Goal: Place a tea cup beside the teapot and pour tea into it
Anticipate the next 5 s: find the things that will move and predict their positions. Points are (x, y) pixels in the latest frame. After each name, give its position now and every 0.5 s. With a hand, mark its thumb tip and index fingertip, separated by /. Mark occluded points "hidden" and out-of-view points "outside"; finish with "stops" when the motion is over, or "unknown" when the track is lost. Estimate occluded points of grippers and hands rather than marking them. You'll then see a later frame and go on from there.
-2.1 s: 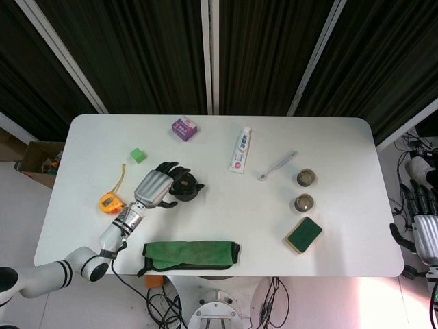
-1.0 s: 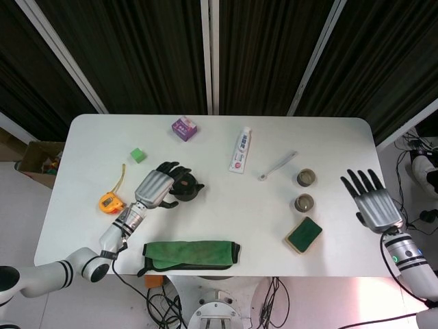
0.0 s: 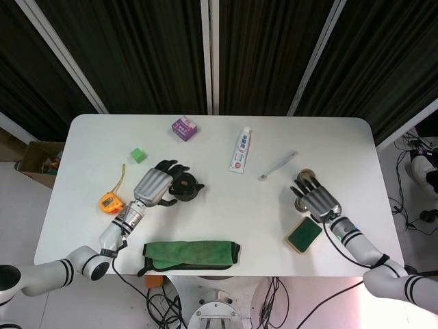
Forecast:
small gray-brown tea cup: (304, 203) (304, 203) (304, 203) (296, 199) (266, 193) (240, 196) (229, 194) stops
left robot hand: (176, 201)/(189, 168) (175, 200)/(188, 167) (175, 200)/(188, 168) (172, 199)/(185, 167) (161, 194)/(171, 161) (151, 193)/(159, 161) (149, 192)/(156, 160) (149, 192)/(157, 160) (150, 192)/(158, 159) (155, 195)/(164, 162) (167, 204)/(174, 172)
right robot hand: (304, 208)/(291, 187) (300, 202)/(291, 187) (296, 193)/(293, 178) (289, 188)/(285, 172) (259, 182)/(254, 167) (231, 186)/(226, 172) (219, 184)/(214, 170) (215, 185)/(209, 170) (232, 187)/(219, 170) (279, 188)/(260, 154) (349, 200)/(350, 158)

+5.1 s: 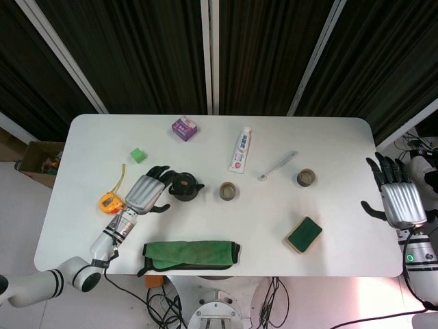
left robot hand: (169, 206)/(176, 173) (177, 203)/(182, 173) (176, 194)/(187, 165) (181, 186)/(191, 157) (184, 178)/(194, 151) (183, 181)/(195, 150) (201, 176)/(201, 153) (204, 169)/(193, 160) (207, 172)/(192, 166) (207, 177)/(192, 172) (208, 180)/(193, 174)
right robot hand: (363, 203)/(368, 159) (370, 203)/(378, 158) (369, 200)/(377, 155) (367, 199)/(375, 154) (364, 198)/(371, 154) (363, 199)/(369, 155) (362, 199)/(367, 156) (364, 199)/(370, 156) stops

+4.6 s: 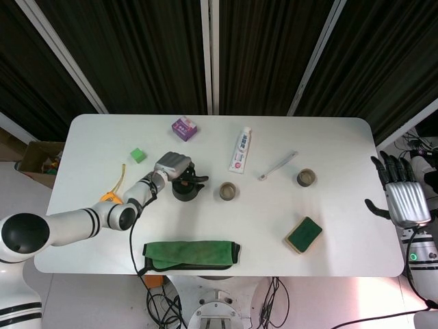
black teapot: (185, 187) (185, 188) (184, 193) (183, 193) (179, 188) (179, 180) (179, 179) (180, 176) (180, 176) (180, 175) (184, 176)
left robot hand: (207, 178)/(192, 173) (209, 180)/(193, 175) (208, 184)/(192, 178) (205, 184)/(189, 178) (203, 183)/(185, 176) (202, 178)/(185, 171) (200, 179)/(184, 169) (198, 176)/(183, 167) stops

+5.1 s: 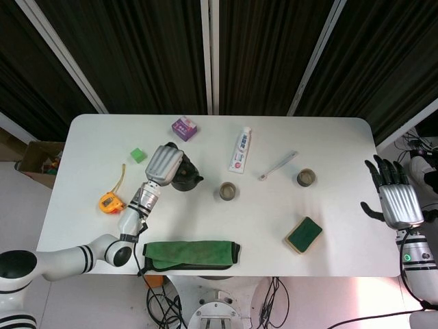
black teapot: (185, 177) (194, 176) (203, 178) (209, 179) (209, 178) (208, 178) (207, 178) (206, 177) stops
left robot hand: (196, 175)/(184, 169) (205, 175)/(198, 171) (215, 177)/(208, 174) (222, 178)/(215, 175) (223, 179)/(216, 176) stops
right robot hand: (362, 203)/(365, 161) (363, 203)/(368, 160) (366, 203)/(372, 160) stops

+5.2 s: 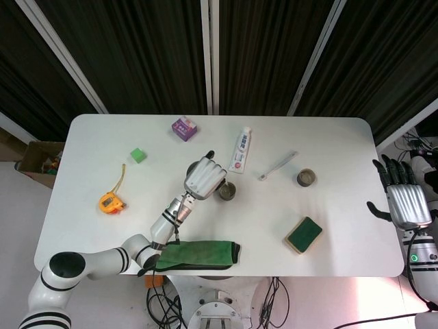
black teapot: (204, 175) (204, 175) (203, 175) (202, 175) (202, 175) (204, 177) (209, 180) (202, 183) (184, 184) (171, 184) (167, 186)
left robot hand: (222, 182)/(216, 179) (222, 182)/(217, 179) (221, 182)/(217, 180) (221, 182)/(217, 180) (220, 182)/(216, 179) (222, 181)/(216, 178) (223, 179)/(215, 175) (216, 178)/(204, 171) (194, 178)/(183, 172) (181, 180)/(168, 173) (177, 182)/(164, 176)
right robot hand: (368, 203)/(374, 160) (368, 202)/(373, 160) (368, 202)/(374, 160) (368, 202)/(373, 160) (368, 202)/(373, 160) (368, 203)/(373, 161) (368, 203)/(373, 161) (365, 204)/(369, 162) (360, 204)/(364, 162) stops

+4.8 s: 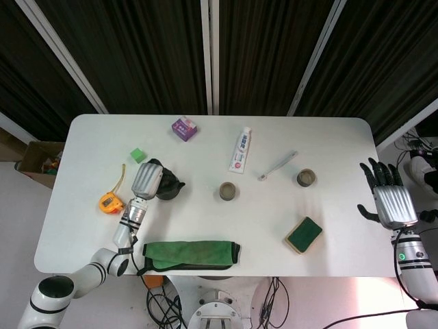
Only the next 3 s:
left robot hand: (177, 182)/(164, 175) (177, 183)/(164, 177) (184, 186)/(169, 177) (186, 185)/(174, 176) (186, 185)/(174, 169) (166, 188)/(166, 149) (92, 222)/(79, 180)
right robot hand: (359, 206)/(361, 164) (359, 206)/(361, 164) (359, 206)/(361, 164) (359, 206)/(361, 164) (359, 205)/(361, 163) (368, 208)/(372, 165) (400, 229)/(409, 188)

